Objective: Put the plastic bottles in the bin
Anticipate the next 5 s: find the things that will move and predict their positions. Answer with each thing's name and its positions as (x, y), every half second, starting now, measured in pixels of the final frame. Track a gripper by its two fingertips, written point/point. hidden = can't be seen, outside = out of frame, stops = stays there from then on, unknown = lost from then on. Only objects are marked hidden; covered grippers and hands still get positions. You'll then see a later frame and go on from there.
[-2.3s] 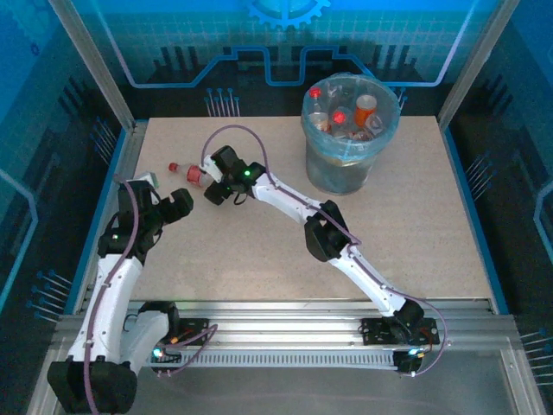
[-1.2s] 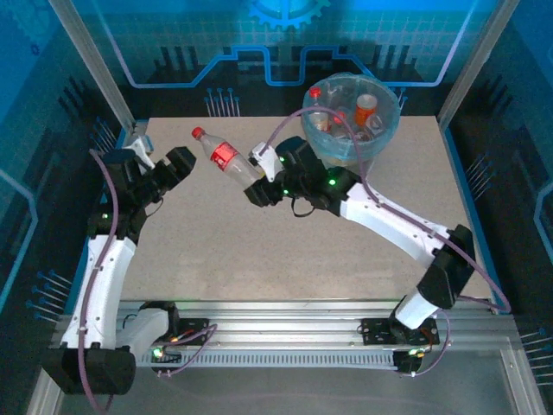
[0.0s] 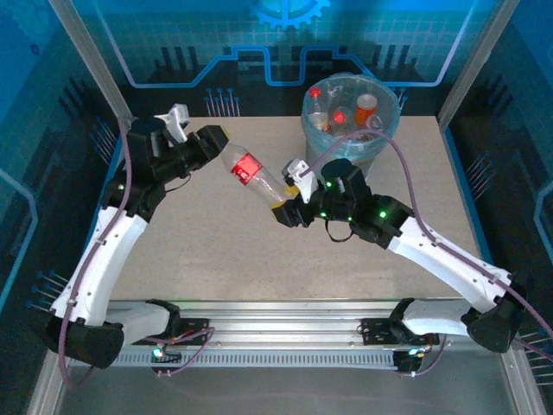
clear cola bottle with red label: (253, 175) (266, 169) (321, 114) (353, 107) (353, 112) (353, 116) (354, 121) (356, 125) (356, 128) stops
robot's left gripper: (218, 141)/(227, 133) (238, 135)/(245, 130) (290, 68)/(300, 67) (338, 58)/(349, 61) (347, 66)/(358, 71) (346, 76)/(357, 80) (352, 89)/(362, 94) (353, 98)/(366, 104) (344, 100)/(366, 110) (272, 103)/(298, 107) (245, 117)/(270, 119)
robot's right gripper: (273, 206)/(284, 192) (285, 205)/(299, 188) (349, 178)/(386, 160) (382, 175)/(424, 166) (380, 174)/(422, 166) (369, 173)/(409, 164) (363, 169)/(403, 161) (361, 165)/(400, 158) (366, 133)/(406, 129) (331, 84)/(351, 81) (340, 103)/(353, 100)

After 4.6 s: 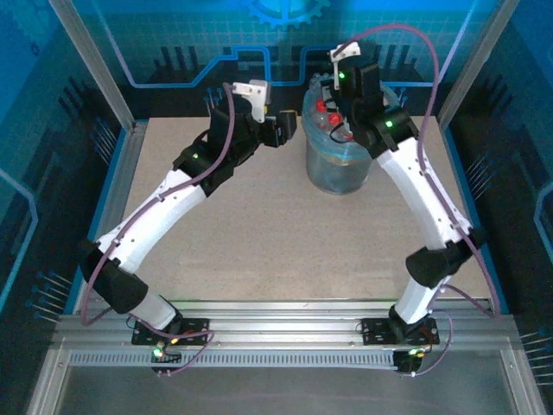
robot's left gripper: (267, 110)/(291, 113) (244, 117)/(269, 119) (247, 119)/(271, 120) (255, 121)/(278, 121) (255, 124)/(278, 123) (249, 120)/(272, 119) (244, 126)/(267, 125) (238, 126)/(260, 124) (229, 119)/(252, 117) (201, 128)/(226, 125) (179, 139)/(205, 134)
robot's right gripper: (331, 83)/(350, 79) (340, 103)/(353, 101) (359, 100)/(372, 100) (359, 93)/(372, 94) (352, 104)/(379, 106) (355, 81)/(374, 80) (352, 80)/(362, 79) (357, 86)/(371, 86) (338, 80)/(369, 78) (343, 74)/(372, 72) (345, 75)/(363, 75)

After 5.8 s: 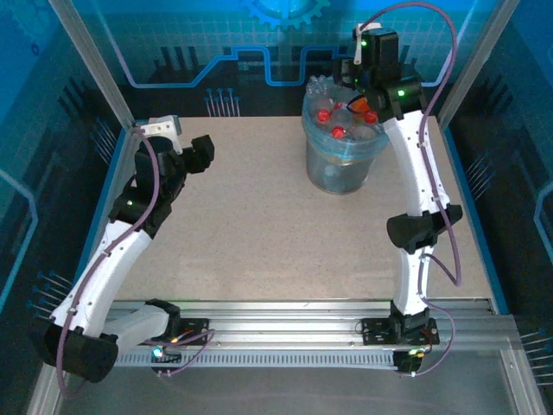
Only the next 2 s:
robot's left gripper: (178, 143)/(204, 138) (171, 181)/(200, 176) (178, 201)/(206, 199) (176, 197)/(205, 196) (175, 193)/(205, 191)
robot's right gripper: (341, 65)/(364, 65) (365, 159)/(395, 153) (372, 219)/(398, 218) (377, 203)/(402, 205) (361, 194)/(390, 193)

